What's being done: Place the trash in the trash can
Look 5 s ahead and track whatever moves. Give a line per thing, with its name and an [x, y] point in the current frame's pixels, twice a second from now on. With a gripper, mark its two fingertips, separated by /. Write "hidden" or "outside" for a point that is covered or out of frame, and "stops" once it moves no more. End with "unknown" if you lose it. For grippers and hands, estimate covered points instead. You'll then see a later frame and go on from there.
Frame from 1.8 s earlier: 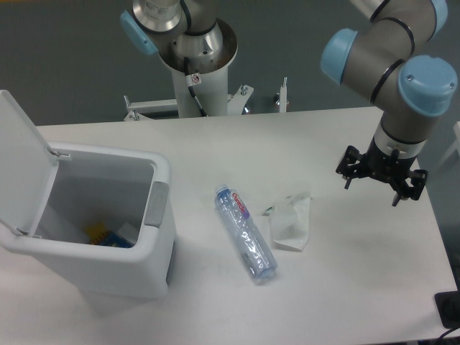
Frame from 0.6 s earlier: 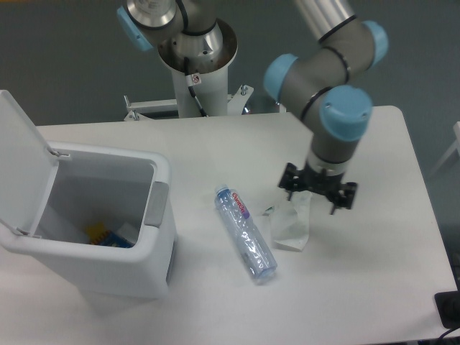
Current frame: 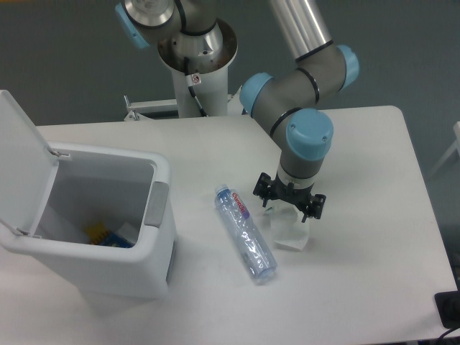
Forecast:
white crumpled plastic wrapper: [290, 221] [289, 223] [297, 225] [310, 230] [311, 230] [227, 195] [131, 191] [105, 217] [107, 230] stops
gripper: [301, 220]/[265, 205] [292, 217]/[268, 207] [285, 213]/[285, 213] [301, 215]/[301, 215] [294, 218]/[294, 218] [218, 186]/[218, 186] [96, 160]/[94, 159] [111, 177]/[63, 147] [294, 214]/[243, 203] [322, 237]/[278, 231] [299, 259]/[259, 257]

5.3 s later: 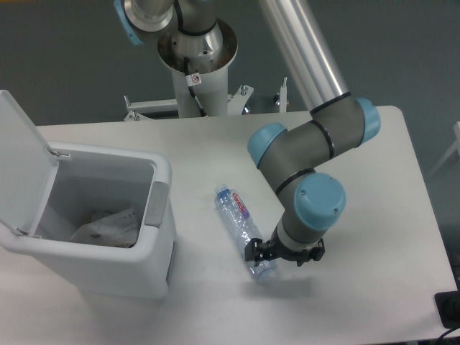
clear plastic water bottle: [246, 234] [250, 232] [256, 229] [265, 229] [276, 235] [259, 231] [225, 220] [128, 194] [119, 213] [100, 223] [91, 228]
gripper: [297, 261]/[257, 261] [281, 264]/[243, 266] [267, 260]/[248, 261] [270, 260]/[252, 260] [296, 271]/[276, 272] [309, 261]/[285, 260] [250, 232]/[219, 219] [131, 195]/[98, 177] [99, 208]/[40, 166] [219, 222]/[162, 195] [343, 227]/[294, 218]

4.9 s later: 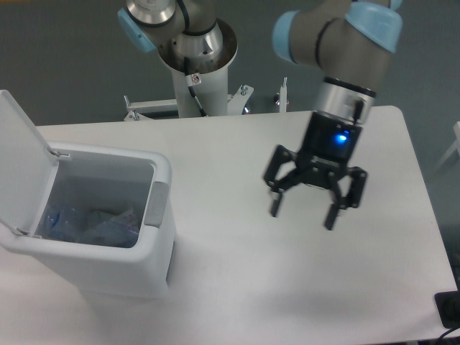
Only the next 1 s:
gripper: [333, 228]/[284, 216] [388, 213]/[342, 210] [389, 203]/[346, 189]

